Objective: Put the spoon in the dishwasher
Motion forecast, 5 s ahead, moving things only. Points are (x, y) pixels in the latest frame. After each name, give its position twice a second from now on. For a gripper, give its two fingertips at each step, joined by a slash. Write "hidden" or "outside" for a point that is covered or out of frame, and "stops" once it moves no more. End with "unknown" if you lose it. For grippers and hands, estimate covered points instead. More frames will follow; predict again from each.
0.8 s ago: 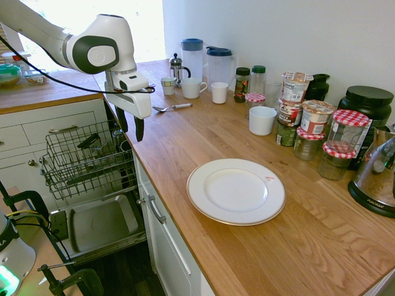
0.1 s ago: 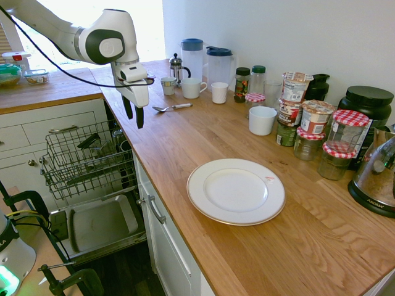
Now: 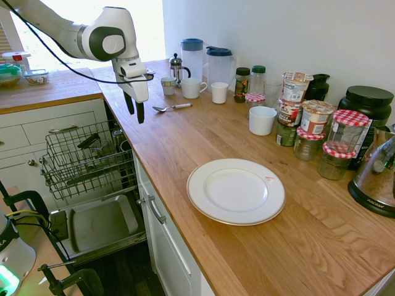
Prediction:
metal spoon with white handle: (171, 107) (171, 107) (171, 107) (171, 107) (171, 107) (171, 107) (171, 107) (171, 106) (164, 94) (138, 89) (117, 95)
gripper: (143, 121)/(135, 113) (157, 106)/(151, 98) (171, 107)/(167, 100) (175, 112)/(172, 105) (174, 111)/(171, 104) (173, 112)/(171, 106) (170, 110)/(169, 108) (170, 108)/(170, 107) (165, 95)/(165, 95) (136, 90)/(136, 90) (112, 97)/(112, 97)

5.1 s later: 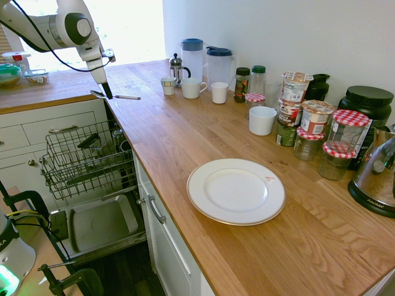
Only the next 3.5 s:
metal spoon with white handle: (114, 96) (97, 108) (79, 129) (84, 154) (92, 164) (93, 169) (91, 176) (91, 176)
gripper: (112, 97)/(112, 97) (93, 109)/(93, 109) (74, 129)/(74, 129) (80, 153)/(80, 153) (90, 166)/(90, 166) (92, 167)/(92, 167) (93, 165)/(92, 164) (90, 155)/(88, 149)

